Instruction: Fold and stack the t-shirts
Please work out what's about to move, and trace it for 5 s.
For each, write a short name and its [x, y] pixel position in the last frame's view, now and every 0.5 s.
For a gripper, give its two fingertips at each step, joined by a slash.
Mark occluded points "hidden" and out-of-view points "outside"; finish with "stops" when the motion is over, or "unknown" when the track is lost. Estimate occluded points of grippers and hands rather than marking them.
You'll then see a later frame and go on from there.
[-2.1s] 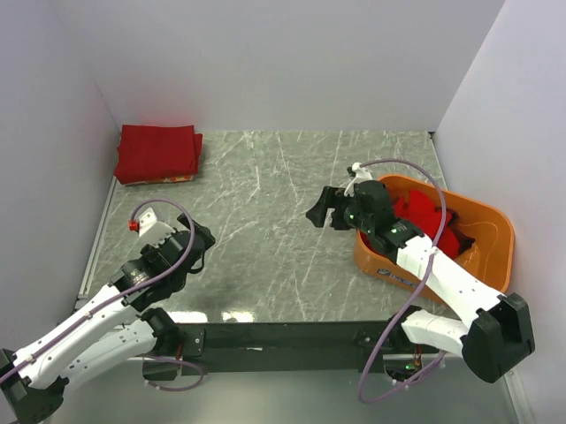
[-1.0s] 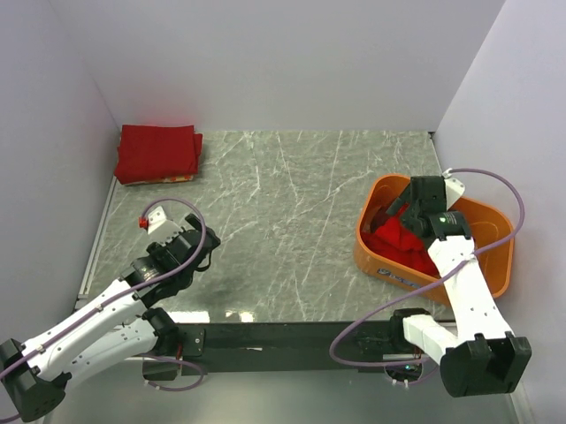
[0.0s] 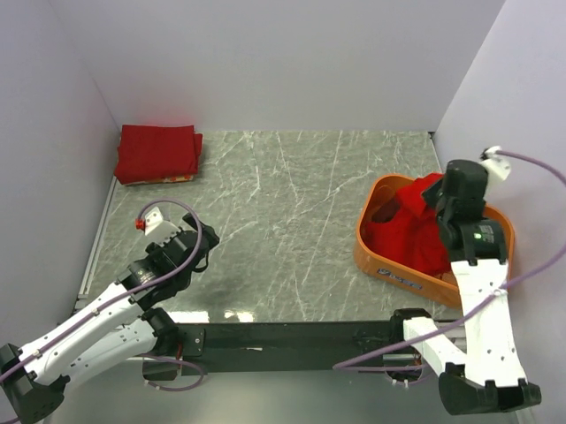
bright red t-shirt: [412, 227] [388, 194] [306, 154] [228, 197] [248, 221] [253, 227] [253, 227] [254, 225] [256, 220] [266, 215] [278, 206]
left gripper: [186, 216]/[217, 240] [184, 217]/[216, 241] [184, 219]/[216, 243] [183, 226]/[213, 251] [200, 227]/[224, 256] [215, 234]/[232, 262] [219, 242]/[228, 264] [213, 242]/[217, 257] [189, 229]/[191, 239] [157, 210]/[157, 217] [142, 209]/[138, 219]
right gripper: [424, 193]/[428, 200] [408, 142]/[412, 150] [319, 91]/[324, 99] [260, 145]/[267, 151] [294, 192]/[310, 193] [280, 218]/[298, 217] [259, 223]/[273, 221] [276, 211]/[282, 214] [300, 189]/[303, 195] [335, 171]/[339, 179] [358, 154]/[362, 161]

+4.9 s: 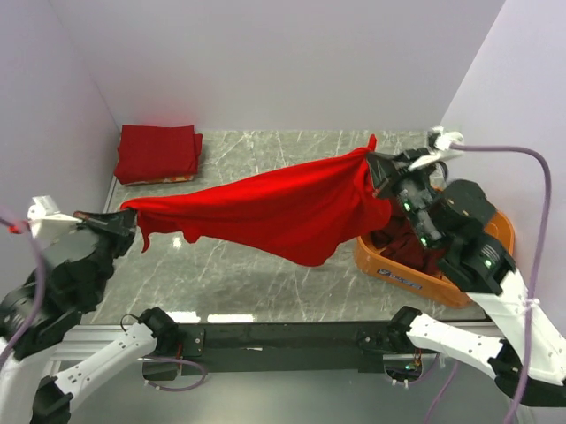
bright red t-shirt: [279, 205] [272, 215] [272, 214] [272, 213] [272, 213] [264, 215] [241, 220] [226, 226] [226, 226] [226, 224] [217, 224]
left gripper: [135, 210]/[135, 216] [187, 200]/[155, 233] [188, 199]/[156, 235] [185, 224]/[156, 261] [177, 228]/[159, 254] [158, 228]/[152, 246] [127, 232]/[127, 253] [115, 235]/[120, 257] [117, 238]/[123, 260] [119, 243]/[123, 261] [110, 216]/[111, 224]
right gripper: [367, 154]/[370, 162] [303, 154]/[312, 155] [305, 177]/[326, 178] [325, 209]/[349, 213] [335, 218]/[358, 223] [333, 221]/[356, 225] [310, 234]/[333, 234] [283, 262]/[303, 256] [284, 284]/[300, 278] [291, 268]/[298, 271] [316, 182]/[319, 189]

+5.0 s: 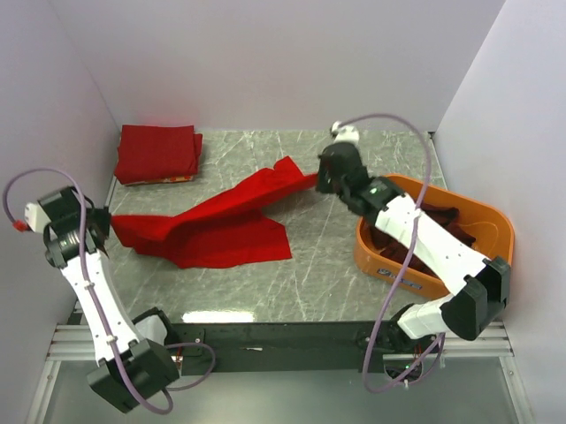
bright red t-shirt: [217, 224] [201, 191] [208, 216] [221, 238] [230, 224] [237, 223] [233, 208] [221, 157] [203, 205] [229, 231] [229, 233]
left gripper: [110, 215]/[110, 222] [57, 154]/[59, 162] [15, 163]/[23, 174] [45, 157]/[49, 167] [113, 136]/[112, 143] [154, 150]/[152, 157] [116, 135]/[116, 143] [19, 100]/[25, 105] outside [141, 138]/[139, 145] [157, 160]/[155, 167]
right gripper: [317, 176]/[320, 184] [344, 128]/[347, 135] [382, 140]/[387, 146] [371, 147]/[375, 154] [335, 143]/[338, 150] [325, 144]/[330, 149] [344, 136]/[347, 143] [396, 107]/[399, 113] [404, 134]/[407, 141] [341, 141]/[346, 148] [321, 161]/[326, 165]

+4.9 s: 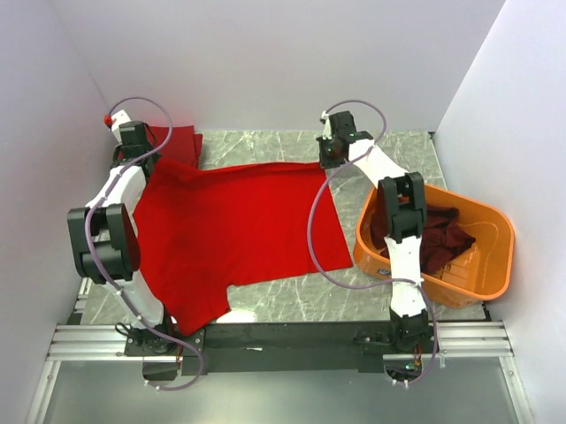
bright red t-shirt: [229, 233] [232, 235] [237, 240] [239, 244] [237, 246] [237, 246] [236, 235] [234, 226] stops
left gripper: [158, 156]/[156, 163] [155, 173]/[153, 181] [156, 193]/[155, 205] [161, 209]/[157, 234] [166, 218]/[147, 263] [181, 205]/[153, 243] [188, 188]/[159, 223] [188, 180]/[158, 213] [200, 221]/[168, 261] [217, 278]/[183, 316] [211, 279]/[186, 310]
right gripper: [321, 163]/[326, 167] [322, 155]/[327, 159] [326, 161]/[332, 165] [330, 184]/[338, 186] [318, 186]/[337, 182] [301, 189]/[327, 187] [305, 177]/[333, 178] [309, 172]/[338, 172] [304, 181]/[330, 181] [311, 206]/[334, 205] [314, 222]/[337, 220]

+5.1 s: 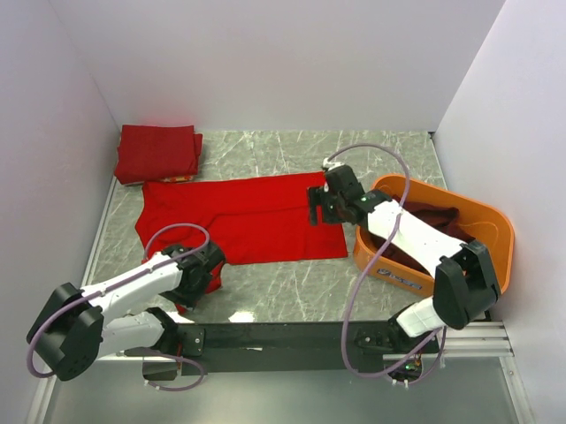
bright red t-shirt: [234, 226] [234, 226] [233, 227] [230, 231] [229, 231] [229, 232] [230, 231] [232, 229] [234, 222] [236, 216] [236, 215]
left gripper: [210, 279]/[187, 308] [201, 280]/[191, 295] [192, 281]/[185, 293] [171, 279]/[165, 288] [171, 278]/[165, 287] [171, 281]/[165, 289] [170, 278]/[164, 286] [172, 263]/[165, 271] [177, 235]/[170, 243] [187, 200]/[177, 211] [197, 179]/[173, 209]
right gripper: [314, 224]/[337, 222] [308, 254]/[331, 248] [311, 263]/[335, 254] [307, 272]/[330, 262] [307, 278]/[325, 269] [314, 277]/[323, 274] [319, 274]/[327, 272] [318, 260]/[326, 259] [315, 236]/[323, 234] [312, 216]/[322, 214] [301, 204]/[322, 201]

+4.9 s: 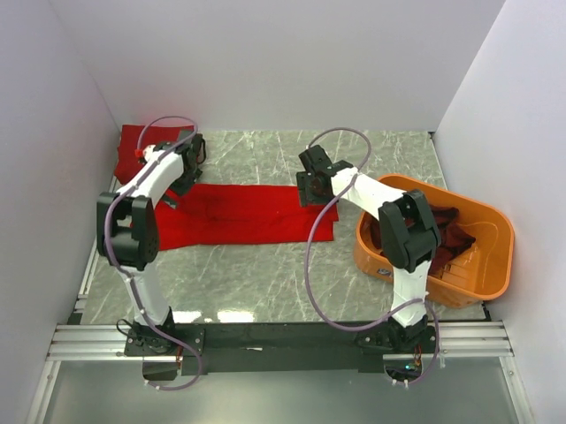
bright red t-shirt: [236, 215] [236, 215] [250, 224] [270, 232] [282, 207] [283, 211] [283, 210] [280, 223] [270, 239] stops
left gripper: [196, 178]/[172, 208] [204, 189]/[177, 221] [230, 194]/[199, 222] [285, 188]/[261, 191] [304, 170]/[272, 172] [285, 149]/[249, 151] [254, 154]/[226, 160] [265, 154]/[235, 160] [264, 149]/[233, 154] [259, 138]/[227, 147] [257, 234]/[240, 212]
right gripper: [303, 206]/[324, 202] [285, 193]/[310, 190] [299, 236]/[323, 234] [281, 303]/[300, 292] [267, 309]/[289, 295] [270, 266]/[292, 258] [275, 253]/[297, 245] [268, 282]/[290, 273] [265, 309]/[285, 296] [274, 288]/[296, 279] [297, 310]/[316, 301]

